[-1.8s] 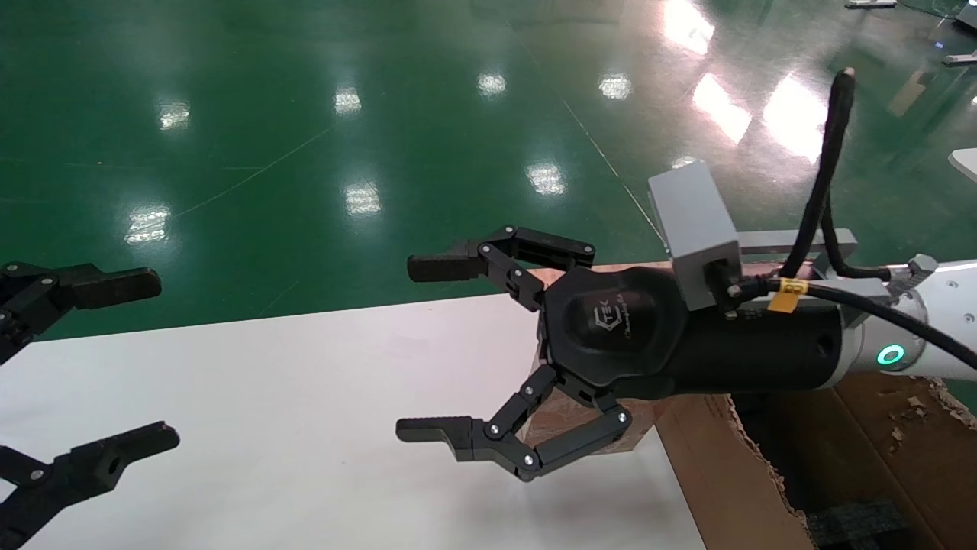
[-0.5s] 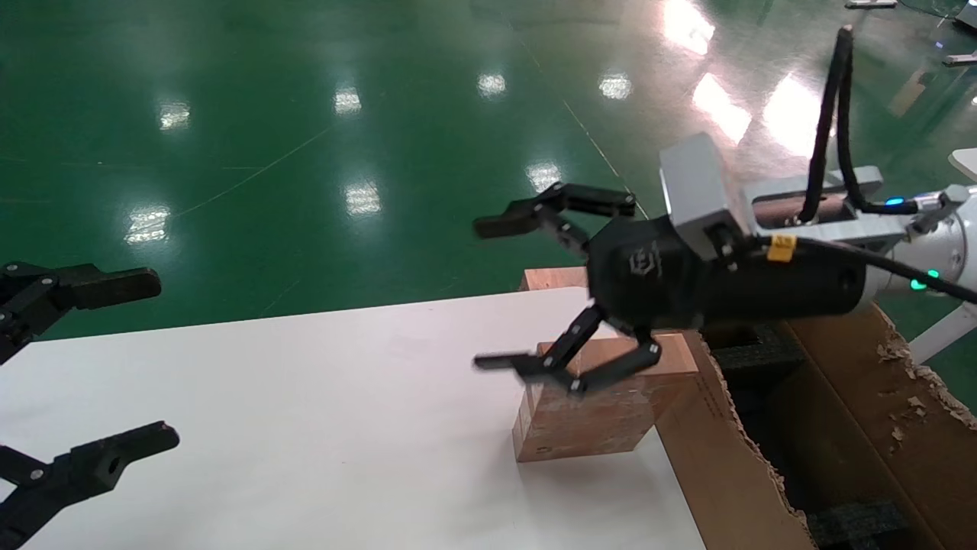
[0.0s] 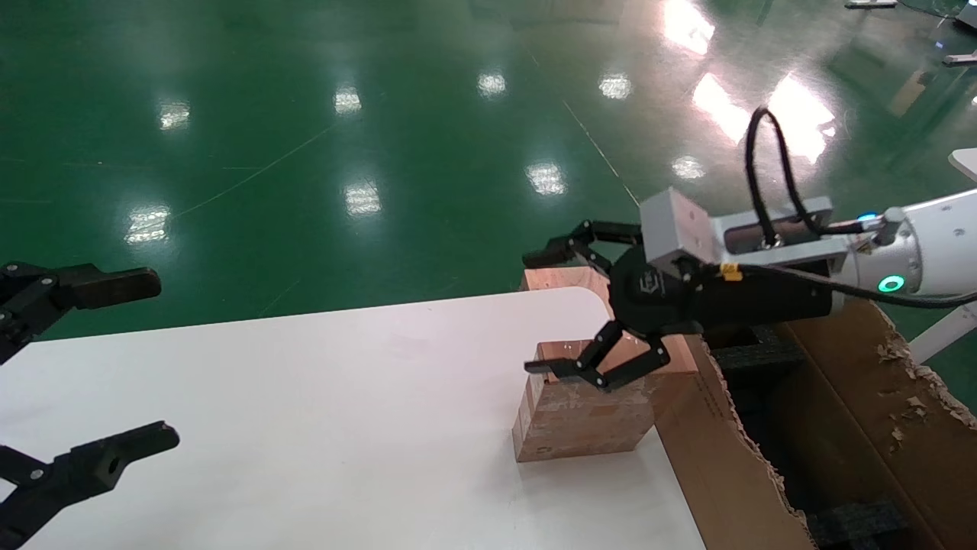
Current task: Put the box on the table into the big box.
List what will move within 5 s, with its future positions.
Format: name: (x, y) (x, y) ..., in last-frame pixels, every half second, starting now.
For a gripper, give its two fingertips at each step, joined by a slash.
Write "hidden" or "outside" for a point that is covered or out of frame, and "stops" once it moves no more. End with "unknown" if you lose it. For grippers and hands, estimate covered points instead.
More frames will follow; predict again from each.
small brown cardboard box: (597, 399) (597, 399) (597, 399) (597, 399) (597, 399) (597, 399) (597, 399) (597, 397) (579, 346) (718, 248) (856, 273)
left gripper: (157, 283)/(176, 437) (157, 283)/(176, 437) (157, 283)/(176, 437) (157, 283)/(176, 437) (159, 283)/(177, 435) (161, 284)/(180, 432) (164, 285)/(182, 429) (177, 296)/(192, 408) (191, 317)/(200, 373) (196, 332)/(200, 352) (197, 336)/(198, 347)
right gripper: (524, 261)/(525, 367) (569, 280)/(570, 375) (594, 305)/(595, 394) (599, 321)/(602, 407) (601, 325)/(603, 408) (602, 326)/(603, 405) (603, 328)/(603, 402) (604, 337)/(598, 392) (613, 280)/(589, 328) (786, 179)/(745, 224) (936, 212)/(892, 247)

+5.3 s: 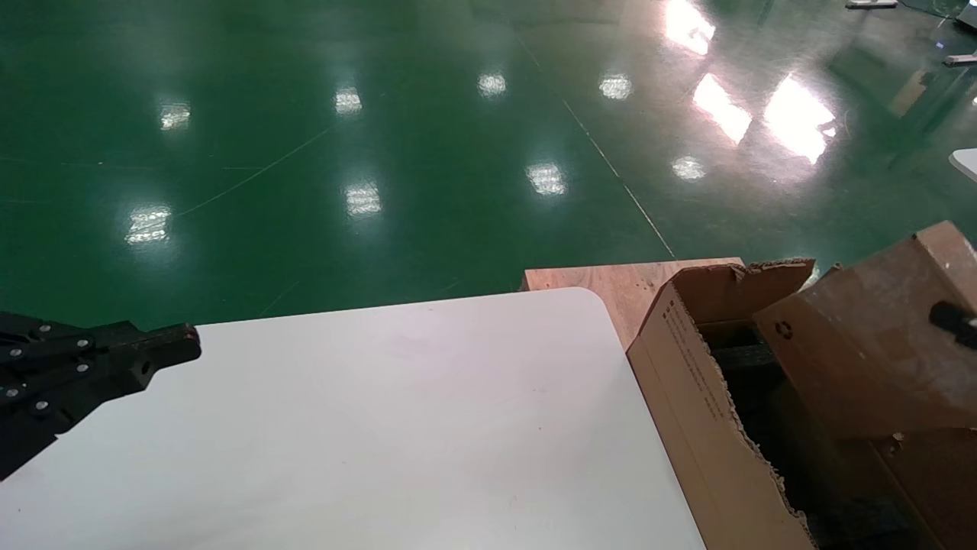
small brown cardboard box: (895, 341) (921, 374) (910, 376) (910, 391) (910, 406) (894, 418) (876, 429) (862, 435) (859, 438) (850, 437) (839, 434)
left gripper: (197, 336)/(198, 347) (197, 336)/(198, 347) (197, 336)/(198, 347) (197, 336)/(198, 347) (197, 336)/(198, 347) (197, 336)/(198, 347) (197, 336)/(198, 347) (197, 336)/(198, 347) (196, 333)/(199, 351) (192, 316)/(203, 371) (175, 293)/(192, 411)
right gripper: (974, 286)/(931, 313) (975, 318)/(968, 345) (975, 318)/(942, 345) (975, 332)/(942, 358) (975, 346)/(942, 372) (955, 361)/(913, 385) (928, 382)/(882, 400) (905, 400)/(853, 414) (902, 408)/(849, 423) (904, 419)/(840, 431) (905, 411)/(836, 429)

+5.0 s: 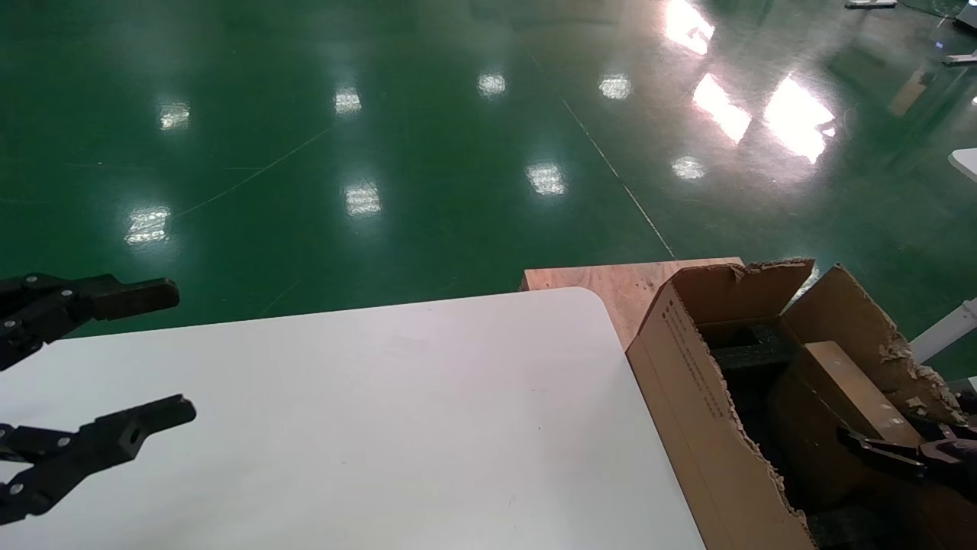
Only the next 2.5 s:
small brown cardboard box: (841, 432) (813, 455) stops
left gripper: (176, 293)/(192, 409) (160, 283)/(179, 432) stops
right gripper: (907, 416)/(838, 432) (875, 351)/(809, 381) (825, 285)/(752, 331) (780, 260)/(730, 325) (757, 250)/(711, 323) (658, 217)/(628, 309)

